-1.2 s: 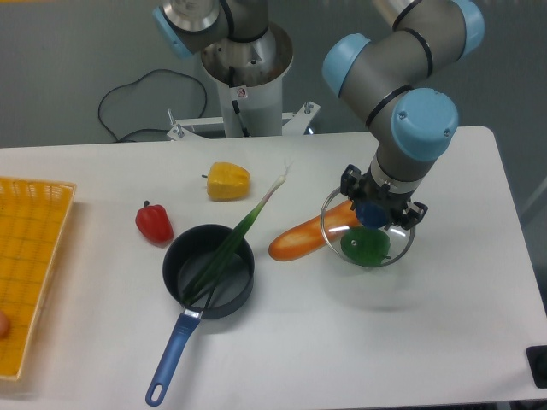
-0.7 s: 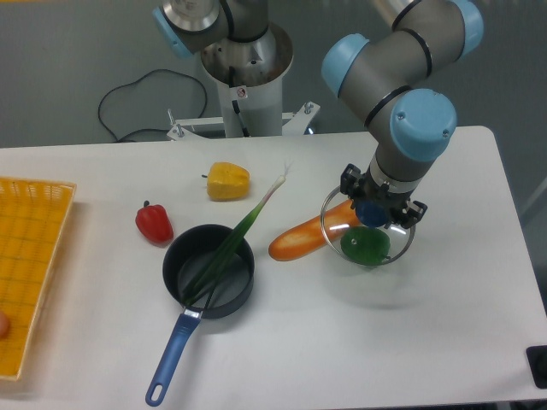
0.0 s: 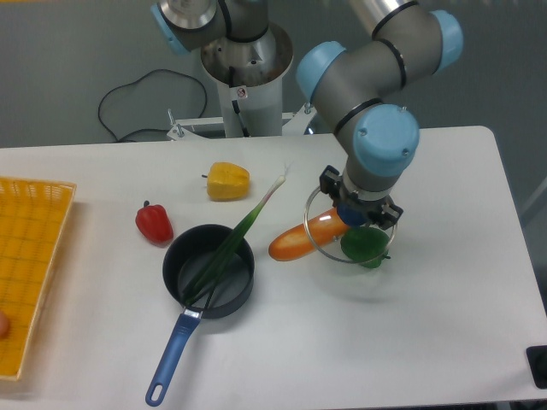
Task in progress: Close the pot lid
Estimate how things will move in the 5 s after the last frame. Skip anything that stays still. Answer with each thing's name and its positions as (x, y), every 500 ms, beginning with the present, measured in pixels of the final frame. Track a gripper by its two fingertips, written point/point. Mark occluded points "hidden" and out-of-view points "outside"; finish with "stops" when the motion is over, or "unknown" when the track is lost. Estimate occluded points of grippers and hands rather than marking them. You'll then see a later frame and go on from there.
glass lid with blue knob: (350, 224) (329, 220) (311, 223) (287, 225) (263, 228) (245, 233) (235, 239) (222, 245) (211, 252) (208, 254) (206, 255)
gripper: (363, 219)/(342, 205) (342, 215)/(321, 201) (322, 222)/(300, 208) (298, 222)/(277, 209) (270, 227)/(248, 214) (257, 231)/(235, 218) (247, 235)/(224, 224) (233, 244)/(210, 234) (218, 252)/(195, 243) (209, 253)/(186, 244) (212, 254)/(189, 245)

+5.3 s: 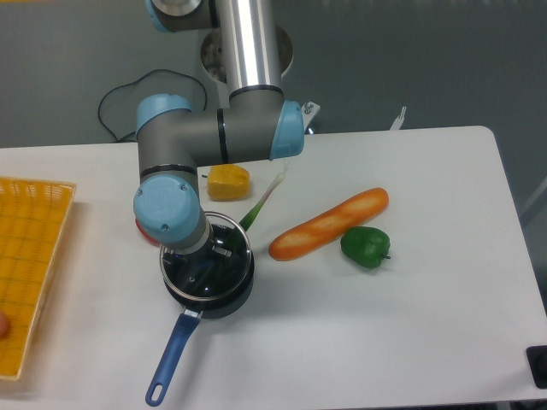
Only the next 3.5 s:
gripper: (214, 256)/(191, 247) (215, 260)/(192, 251) (225, 264)/(183, 247) (226, 264)/(183, 247) (245, 257)/(200, 238) (315, 235)/(272, 209) (408, 204)/(368, 175) (437, 181)/(397, 150)

